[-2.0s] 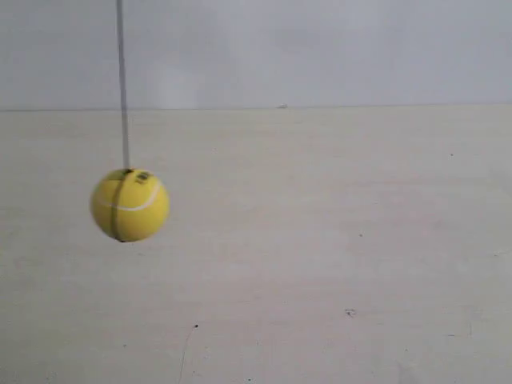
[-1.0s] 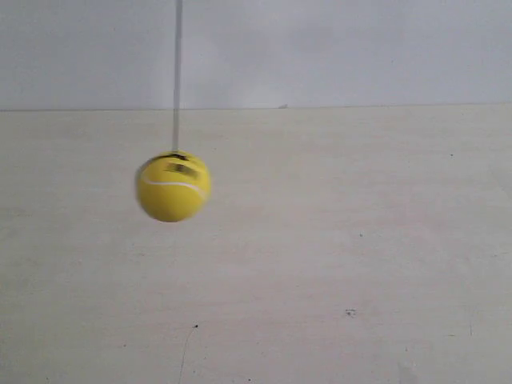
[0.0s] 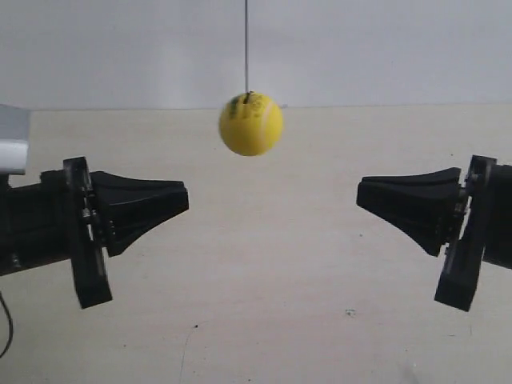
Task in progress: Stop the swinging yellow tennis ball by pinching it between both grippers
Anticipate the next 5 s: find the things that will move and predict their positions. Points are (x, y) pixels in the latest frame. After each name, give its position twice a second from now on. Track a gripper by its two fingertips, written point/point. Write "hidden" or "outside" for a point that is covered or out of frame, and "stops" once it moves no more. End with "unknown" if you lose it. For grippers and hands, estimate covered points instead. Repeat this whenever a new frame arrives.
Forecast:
yellow tennis ball: (251, 123) (178, 120) (227, 174) (259, 204) (242, 201) (235, 195) (243, 201) (251, 206) (251, 203) (262, 192) (249, 190)
robot's left gripper: (187, 192)/(189, 195) (180, 146)/(182, 148) (199, 175)/(201, 178) (219, 199)/(220, 203) (221, 201)/(223, 205) (220, 196)/(221, 200) (205, 181)/(207, 185) (207, 199)/(208, 203) (211, 207)/(212, 211) (224, 208)/(225, 213) (208, 181)/(210, 185)
robot's right gripper: (354, 191)/(354, 191) (334, 160)/(334, 160) (307, 177)/(307, 177) (303, 188)/(303, 188) (302, 192)/(302, 192) (296, 208)/(296, 208) (295, 211)/(295, 211) (294, 214)/(294, 214) (291, 212)/(291, 212) (269, 228)/(269, 228) (275, 217)/(275, 217)

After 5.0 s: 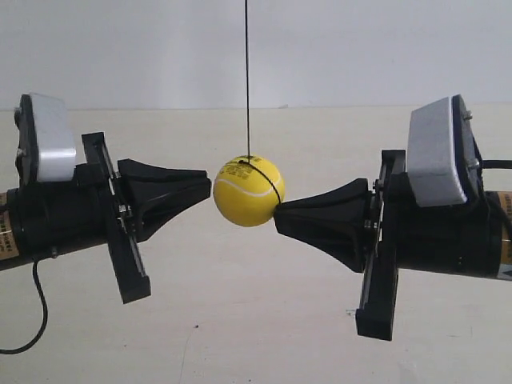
yellow tennis ball: (249, 190) (248, 195) (249, 196) (249, 196) (249, 197) (250, 197) (242, 219) (232, 248) (222, 276) (248, 225) (230, 248)
robot's left gripper: (208, 181)/(210, 185) (215, 186)/(217, 190) (216, 188)/(217, 192) (216, 188)/(217, 192) (216, 188)/(217, 192) (216, 188)/(217, 192) (215, 188)/(217, 192) (167, 158)/(170, 161) (46, 84)/(50, 86) outside outside
robot's right gripper: (275, 217)/(275, 217) (278, 218)/(278, 218) (279, 219)/(279, 219) (279, 219)/(279, 219) (279, 219)/(279, 219) (279, 219)/(279, 219) (279, 219)/(279, 219) (302, 183)/(302, 183) (365, 106)/(365, 106) (467, 37)/(467, 37) outside

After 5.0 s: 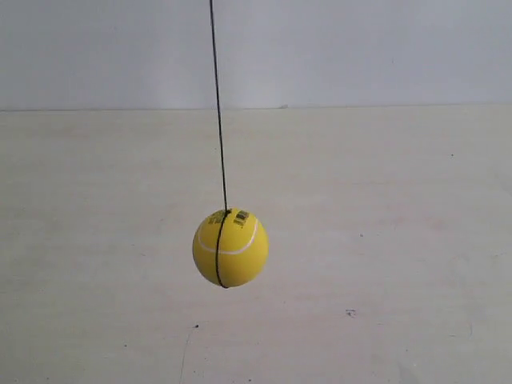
yellow tennis ball: (230, 248) (230, 245) (232, 245) (235, 245) (237, 246) (236, 256) (222, 274) (235, 243) (223, 254) (232, 254) (234, 239)

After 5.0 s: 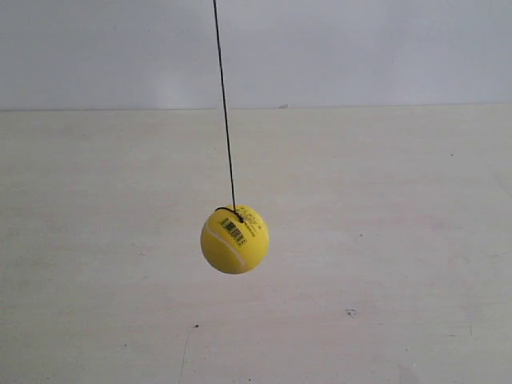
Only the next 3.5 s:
yellow tennis ball: (234, 239) (222, 277) (242, 247) (222, 265) (215, 276) (219, 282) (222, 288) (232, 263)

